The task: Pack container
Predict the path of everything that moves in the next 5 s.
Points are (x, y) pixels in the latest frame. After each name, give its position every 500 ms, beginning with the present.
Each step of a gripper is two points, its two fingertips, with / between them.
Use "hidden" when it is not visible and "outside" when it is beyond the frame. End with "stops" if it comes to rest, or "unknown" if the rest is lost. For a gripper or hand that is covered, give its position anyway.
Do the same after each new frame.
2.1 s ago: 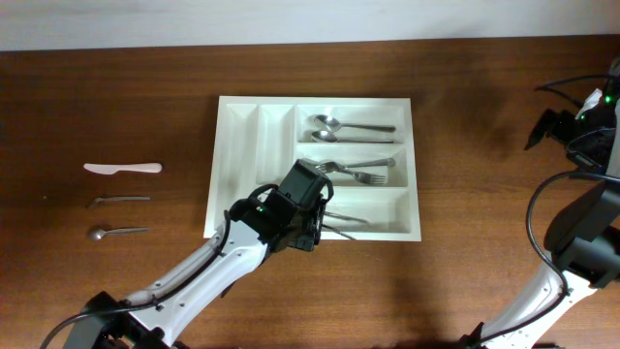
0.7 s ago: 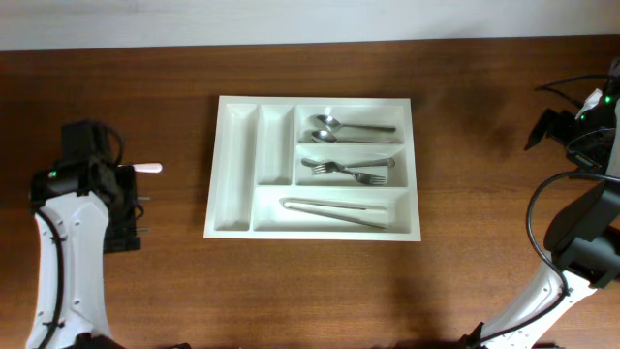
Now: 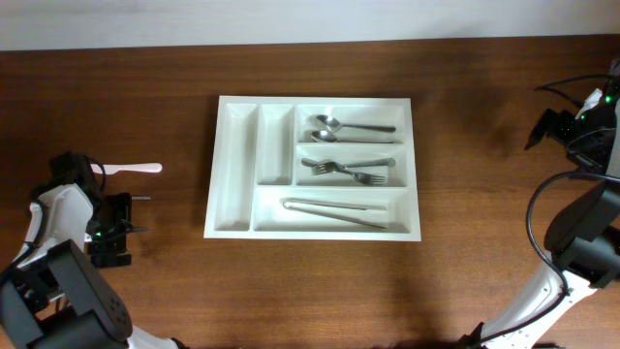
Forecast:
small metal teaspoon: (117, 232) (117, 232) (117, 232) (117, 232) (117, 230) (119, 219) (119, 215) stops
robot's left gripper: (126, 264)/(127, 221) (119, 265)/(118, 223) (119, 261)/(118, 219) (119, 261)/(118, 219) (122, 252)/(122, 228) (118, 230)/(118, 227) (135, 185)/(138, 181) (119, 216)/(130, 180) (116, 225)/(121, 185) (120, 226)/(125, 187) (121, 222)/(125, 192)

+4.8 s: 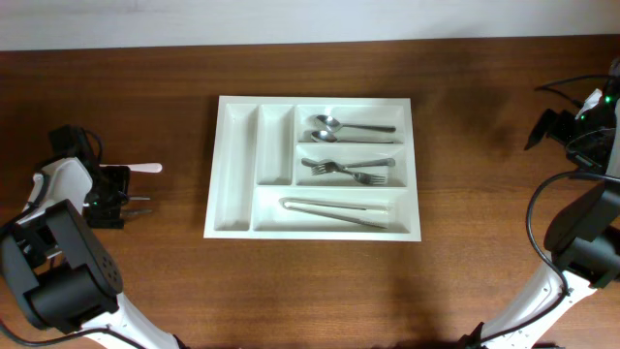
small metal teaspoon: (118, 201) (118, 201) (117, 201) (124, 183) hidden hidden (246, 147) stops
robot's left gripper: (120, 224)/(125, 189) (122, 214)/(124, 200) (123, 204)/(123, 204) (127, 187)/(127, 187) (175, 155)/(175, 155) (261, 142)/(262, 142) (255, 143)/(275, 141) (149, 174)/(193, 151) (115, 238)/(154, 206) (123, 267)/(144, 226) (129, 262)/(143, 220)

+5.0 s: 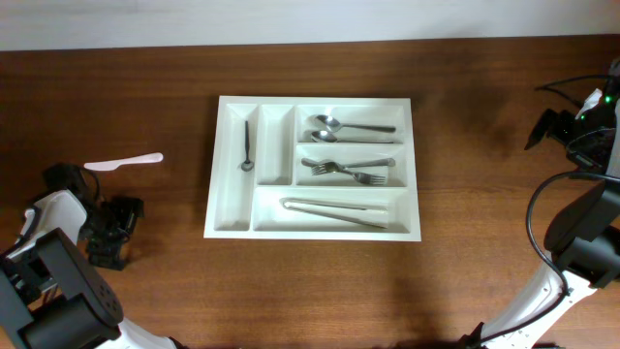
small metal teaspoon: (112, 218) hidden (110, 221) (110, 221) hidden (115, 173) hidden hidden (179, 184) stops
robot's left gripper: (129, 262)/(143, 220) (126, 255)/(139, 216) (125, 250)/(132, 225) (119, 250)/(124, 232) (119, 244)/(120, 239) (113, 232)/(114, 231) (183, 191)/(185, 190) (214, 196)/(217, 194) (140, 208)/(173, 185) (153, 213)/(173, 183) (155, 207)/(174, 177)

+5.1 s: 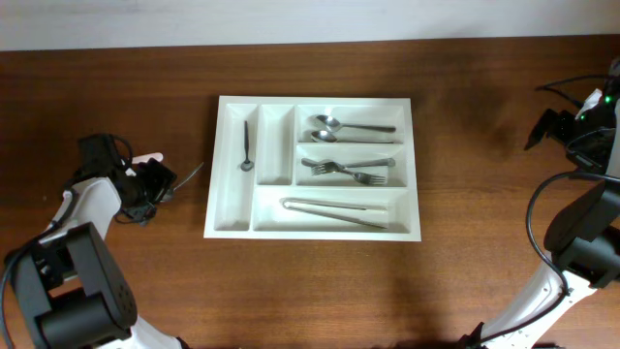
small metal teaspoon: (179, 184) (179, 184) (182, 182) (185, 180) (188, 178) (192, 173) (189, 156) (216, 154) (237, 160) (240, 169) (242, 185)
robot's left gripper: (156, 207)/(175, 178) (155, 201)/(173, 175) (160, 195)/(170, 181) (163, 197)/(173, 181) (170, 194)/(177, 183) (176, 185)/(176, 185) (164, 169)/(164, 169) (210, 154)/(210, 154) (205, 169)/(205, 169) (224, 186)/(224, 186) (217, 205)/(220, 178)

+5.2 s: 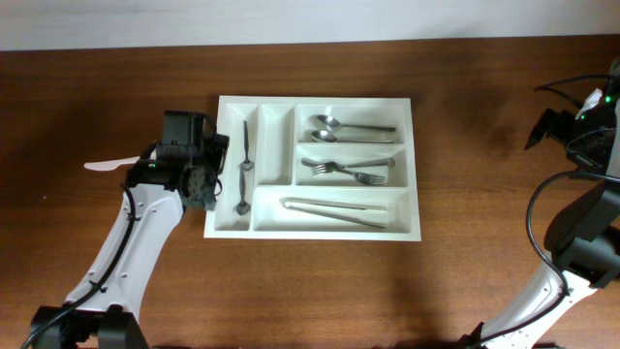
robot's left gripper: (212, 192)/(220, 147) (131, 218)/(133, 170) (106, 196)/(125, 148) (86, 180)/(119, 142) (120, 172)/(127, 130) (121, 181)/(126, 141) (122, 180)/(126, 142) (124, 180)/(129, 143) (122, 180)/(128, 143) (123, 179)/(126, 142) (131, 187)/(133, 150)

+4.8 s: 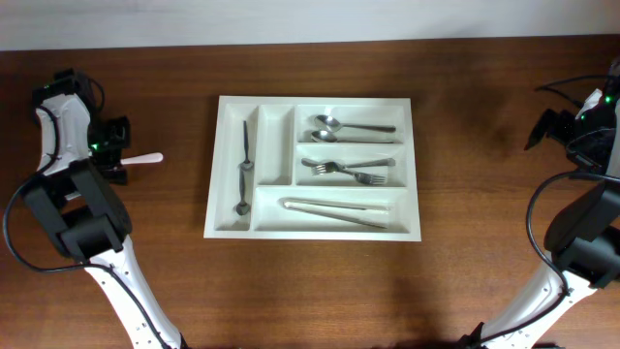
pink plastic knife: (124, 162) (124, 162) (124, 168) (134, 146) (202, 98) (253, 114) (268, 121) (274, 150) stops
robot's left gripper: (127, 182)/(129, 146) (131, 186)/(133, 152) (133, 171)/(133, 168) (126, 150)/(128, 147) (226, 97)/(230, 95) (266, 117)/(270, 117) (267, 125)/(270, 125) (248, 124)/(294, 125) (157, 120)/(212, 107) (118, 186)/(175, 156) (146, 223)/(199, 202)

